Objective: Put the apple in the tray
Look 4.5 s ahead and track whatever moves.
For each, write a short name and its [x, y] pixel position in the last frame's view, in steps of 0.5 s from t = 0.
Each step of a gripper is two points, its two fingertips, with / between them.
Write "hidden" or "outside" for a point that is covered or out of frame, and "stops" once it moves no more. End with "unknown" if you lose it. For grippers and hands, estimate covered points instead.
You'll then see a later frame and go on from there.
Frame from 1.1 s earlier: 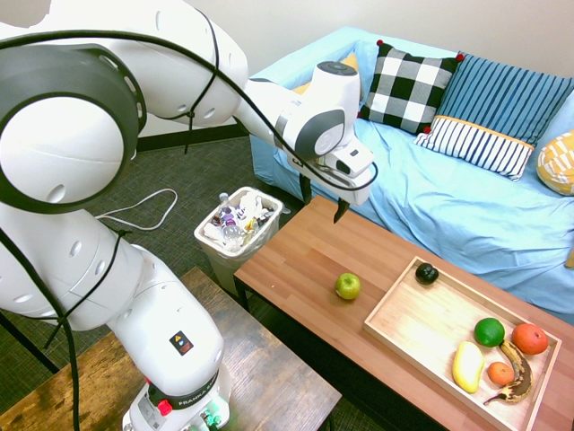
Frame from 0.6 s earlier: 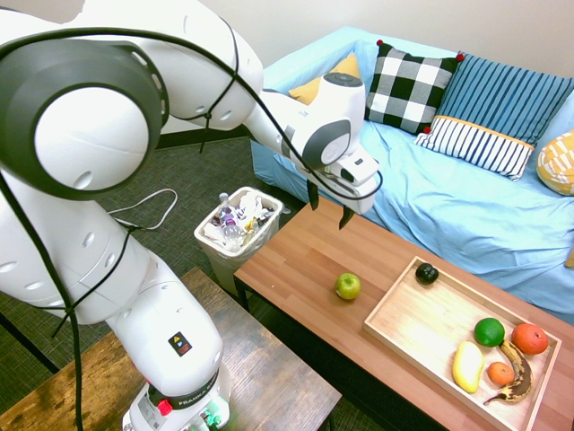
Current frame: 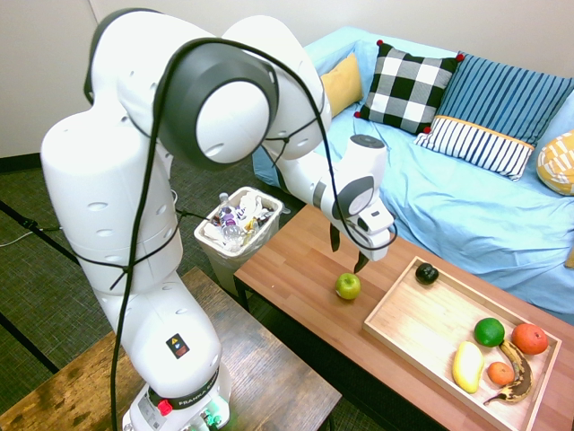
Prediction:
green apple: [348, 286] [348, 286] [348, 286] [347, 286] [346, 284] [373, 272] [425, 294] [433, 310] [430, 318] [430, 320]
gripper: [357, 268]/[338, 248] [362, 284]/[345, 264] [361, 291]/[345, 271] [354, 294]/[339, 275] [355, 293]/[342, 275] [380, 280]/[368, 262] [433, 307]/[420, 286] [439, 322]/[427, 300] [436, 330]/[424, 308] [436, 331]/[424, 309]

